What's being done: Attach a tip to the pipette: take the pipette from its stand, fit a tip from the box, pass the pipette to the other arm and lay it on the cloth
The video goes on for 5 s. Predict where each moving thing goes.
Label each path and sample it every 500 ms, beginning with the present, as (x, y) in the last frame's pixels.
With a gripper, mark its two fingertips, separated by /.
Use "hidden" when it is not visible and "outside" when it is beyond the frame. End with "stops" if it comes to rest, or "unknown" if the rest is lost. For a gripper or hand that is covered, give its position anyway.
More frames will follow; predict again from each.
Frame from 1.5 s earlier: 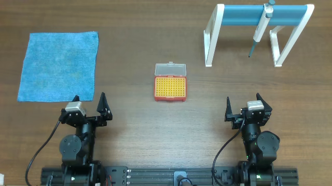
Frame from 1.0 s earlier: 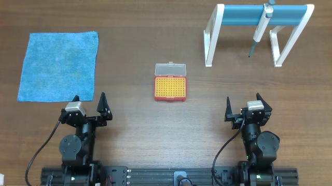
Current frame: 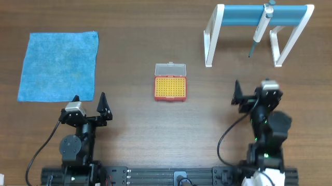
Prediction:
white and blue pipette: (262, 27) (262, 27) (262, 27) (261, 27) (258, 26) (260, 23) (198, 52) (193, 81) (174, 71) (168, 69) (167, 69)
robot's right gripper: (237, 81)/(265, 80) (248, 50)/(274, 50) (245, 35)/(270, 35) (239, 33)/(264, 32) (251, 31)/(253, 30) (256, 26)/(258, 25) (193, 54)/(196, 52) (190, 81)/(193, 80) (176, 72)/(178, 71) (165, 72)/(167, 71) (164, 72)/(167, 71)

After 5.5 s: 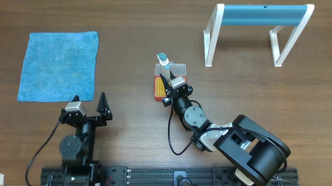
white and blue pipette: (165, 70) (165, 69) (165, 69) (165, 69) (169, 69) (167, 69) (174, 65) (159, 80) (157, 78) (163, 67) (164, 66)
robot's left gripper: (77, 94)/(101, 91) (77, 94)/(101, 91) (77, 94)/(101, 91) (77, 94)/(101, 91) (77, 94)/(101, 91) (77, 94)/(101, 91) (77, 94)/(101, 91) (77, 94)/(101, 91) (108, 95)/(114, 94) (107, 97)/(114, 94) (103, 96)/(111, 93)
robot's right gripper: (164, 73)/(166, 72) (165, 70)/(168, 69) (164, 72)/(166, 71) (165, 72)/(167, 71) (166, 73)/(169, 73) (165, 74)/(167, 74) (170, 66)/(173, 65) (153, 87)/(155, 85) (165, 69)/(167, 68) stops

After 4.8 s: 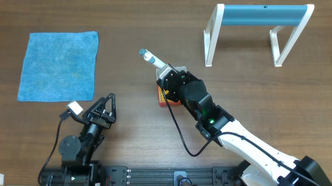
white and blue pipette: (162, 67) (167, 63) (177, 60) (198, 63) (192, 71) (179, 80) (178, 81) (115, 89) (68, 61) (58, 57) (57, 62)
yellow pipette tip: hidden hidden hidden (183, 110) (180, 120) (176, 130) (177, 131) (129, 135) hidden hidden hidden
robot's left gripper: (103, 96)/(111, 93) (103, 96)/(111, 93) (103, 96)/(111, 93) (103, 94)/(107, 91) (134, 59)/(140, 56) (173, 68)/(174, 73) (187, 68)/(186, 75) (133, 81)/(135, 79) (44, 50)/(48, 49) (55, 50)/(59, 50) (43, 50)/(64, 49)
robot's right gripper: (165, 69)/(167, 67) (167, 68)/(169, 67) (168, 66)/(170, 65) (192, 72)/(193, 72) (179, 88)/(180, 87) (175, 88)/(176, 87) (173, 92)/(174, 90) (196, 88)/(211, 89) (221, 100)/(236, 111) (222, 94)/(236, 106) (225, 87)/(239, 98)

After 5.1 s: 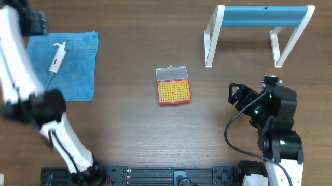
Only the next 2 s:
robot's left gripper: (19, 33)/(45, 31) (73, 118)/(92, 108) (81, 106)/(101, 103) (82, 91)/(106, 94) (82, 91)/(106, 94)
robot's right gripper: (232, 85)/(248, 95) (257, 117)/(285, 122) (261, 118)/(290, 124) (261, 118)/(290, 124) (236, 94)/(261, 94)

